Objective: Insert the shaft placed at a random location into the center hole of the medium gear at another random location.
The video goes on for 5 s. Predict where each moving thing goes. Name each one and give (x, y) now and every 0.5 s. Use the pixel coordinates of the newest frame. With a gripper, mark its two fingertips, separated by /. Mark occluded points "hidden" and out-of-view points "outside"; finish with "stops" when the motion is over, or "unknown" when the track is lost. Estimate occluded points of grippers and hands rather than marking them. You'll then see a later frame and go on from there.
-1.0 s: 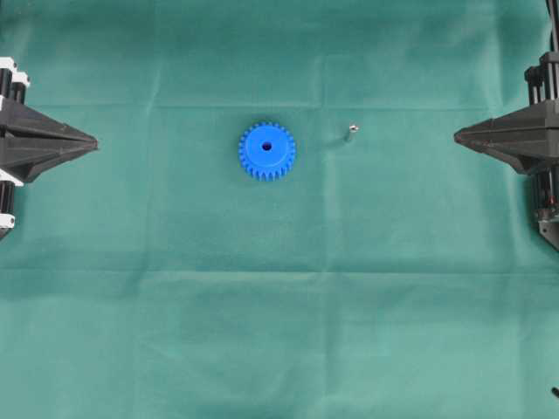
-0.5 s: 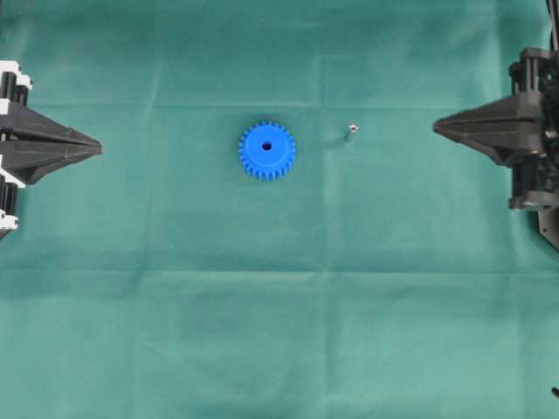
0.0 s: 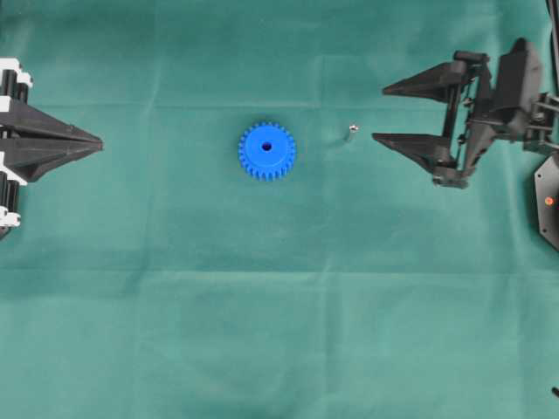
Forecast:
small metal shaft: (352, 133) (352, 133) (352, 132) (351, 132) (353, 125) (354, 115) (333, 118) (283, 129) (271, 128) (266, 131) (264, 132)
robot's right gripper: (369, 138)/(379, 85) (350, 149)/(361, 103) (341, 147)/(352, 105) (345, 129)/(347, 122) (347, 122)/(349, 115) (350, 112)/(352, 104) (331, 113)/(333, 106) (274, 126)/(275, 119) (256, 126)/(258, 118) (257, 132)/(259, 124) (255, 133)/(256, 126)

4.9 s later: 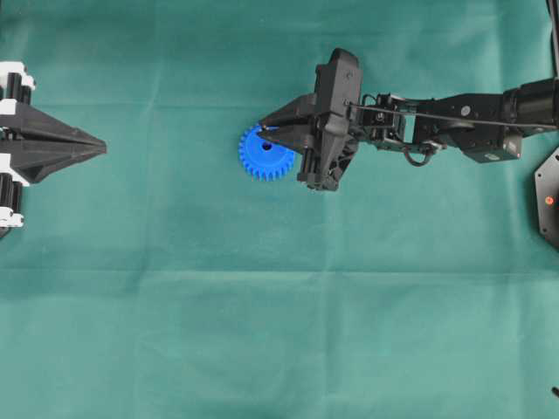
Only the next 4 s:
small metal shaft: (264, 134) (263, 127) (264, 131) (266, 141) (267, 144) stops
robot's right gripper: (255, 133)/(256, 126) (253, 126)/(254, 119) (254, 130)/(255, 123) (256, 141)/(257, 134) (258, 146)/(260, 139) (258, 147)/(259, 140) (253, 170)/(261, 119) (254, 151)/(263, 96) (284, 155)/(292, 101)

